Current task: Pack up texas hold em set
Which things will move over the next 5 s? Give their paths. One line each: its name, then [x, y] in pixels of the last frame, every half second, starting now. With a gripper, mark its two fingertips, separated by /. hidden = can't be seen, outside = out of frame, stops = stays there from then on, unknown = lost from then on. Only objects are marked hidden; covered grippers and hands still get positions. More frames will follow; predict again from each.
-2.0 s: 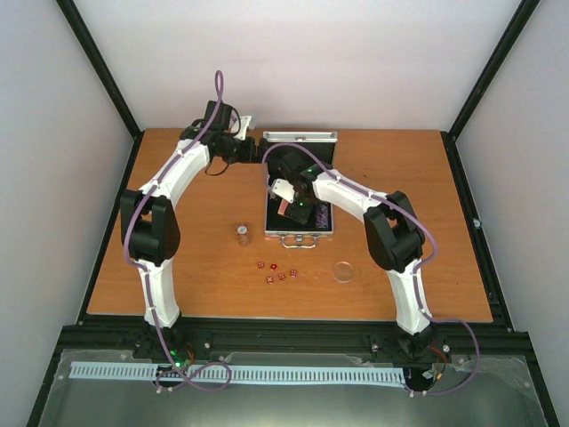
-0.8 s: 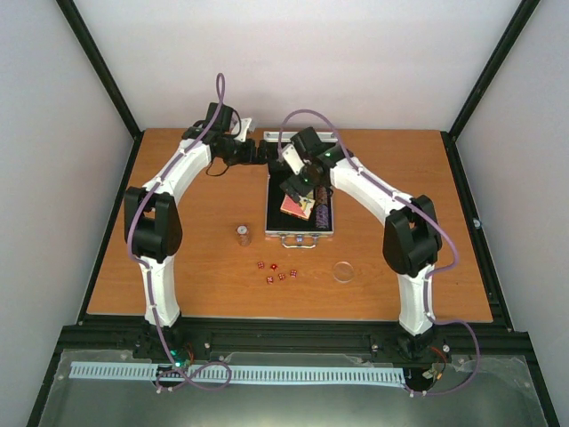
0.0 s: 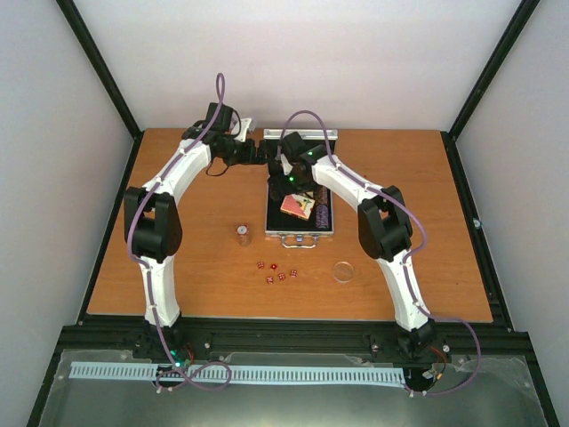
red card deck: [297, 206] [297, 212] [297, 219] [300, 220] [300, 220] hidden [300, 220] [300, 220] [300, 220] hidden [300, 220]
robot's right gripper: [272, 196]/[297, 190] [270, 205]/[294, 197] [270, 222]/[290, 209] [275, 208]/[299, 193] [277, 228]/[297, 211] [292, 272]/[307, 261] [286, 275]/[299, 268] [288, 277]/[301, 270] [292, 275]/[297, 272] [290, 244]/[296, 241] [293, 210]/[298, 207]

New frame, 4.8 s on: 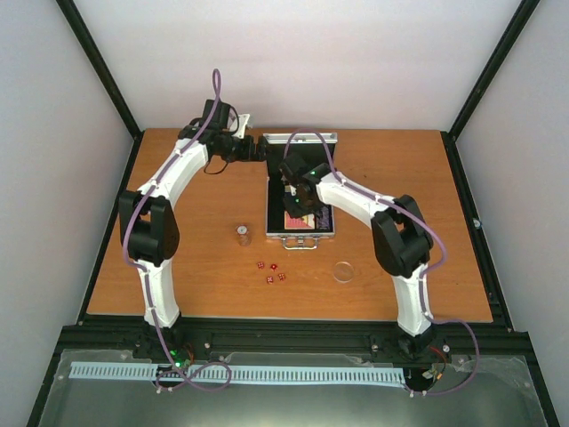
robot's right gripper: [296, 212]/[301, 210] [291, 208]/[297, 206] [287, 207]/[293, 205] [283, 206]/[294, 202] [275, 226]/[286, 221] [275, 275]/[285, 267] [277, 277]/[287, 270] [277, 281]/[288, 273] [281, 279]/[285, 277] [289, 248]/[293, 246] [291, 201]/[295, 200]

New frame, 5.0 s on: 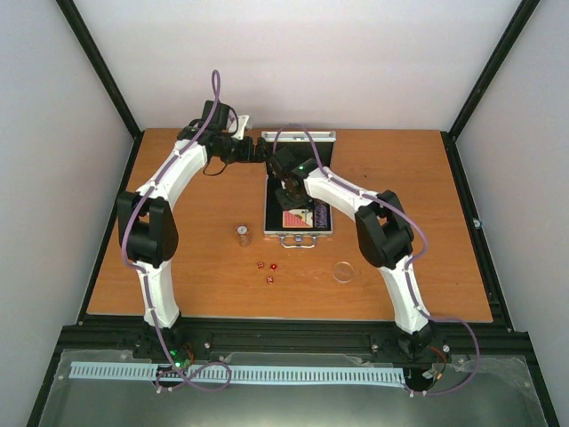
robot's right gripper: [291, 202]/[295, 200] [296, 202]/[300, 200] [293, 203]/[297, 201] [289, 206]/[301, 202] [275, 210]/[303, 197] [257, 262]/[282, 243] [259, 286]/[278, 271] [262, 283]/[278, 274] [262, 280]/[274, 274] [266, 283]/[275, 278] [270, 281]/[275, 279]

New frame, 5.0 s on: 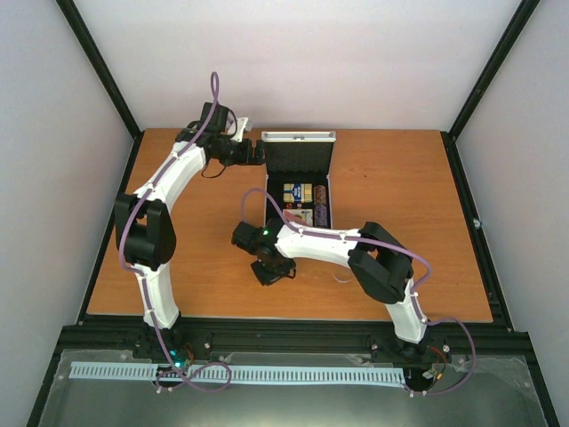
robot's right gripper: [271, 279]/[276, 276] [299, 213]/[304, 211] [306, 204]/[311, 202] [305, 205]/[309, 203] [301, 206]/[309, 204] [299, 206]/[311, 202] [294, 194]/[315, 187] [267, 259]/[290, 244] [264, 271]/[286, 256] [265, 275]/[283, 261] [268, 272]/[278, 264]

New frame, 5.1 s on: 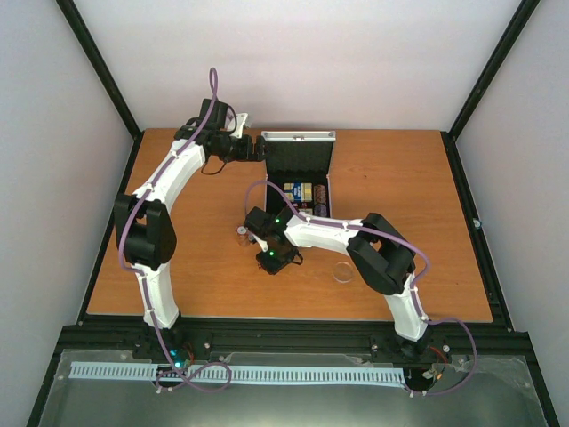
robot's right gripper: [270, 271]/[276, 266] [278, 258]/[282, 256] [303, 206]/[308, 205] [306, 201]/[310, 200] [307, 201]/[311, 199] [303, 202]/[313, 198] [297, 203]/[314, 195] [288, 200]/[311, 188] [251, 251]/[273, 232] [253, 273]/[271, 258] [254, 271]/[266, 262]

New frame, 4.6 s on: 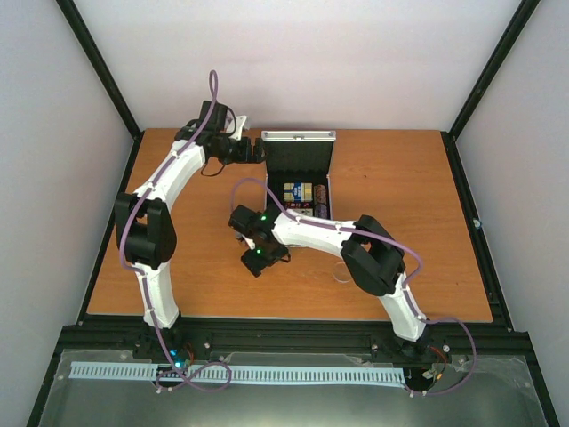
robot's right gripper: [253, 273]/[271, 259] [255, 270]/[265, 262] [263, 265]/[267, 261] [282, 221]/[287, 218] [301, 203]/[306, 201] [302, 202]/[307, 200] [300, 205]/[305, 203] [300, 205]/[305, 203] [299, 205]/[307, 202] [294, 197]/[303, 193] [296, 199]/[305, 195]

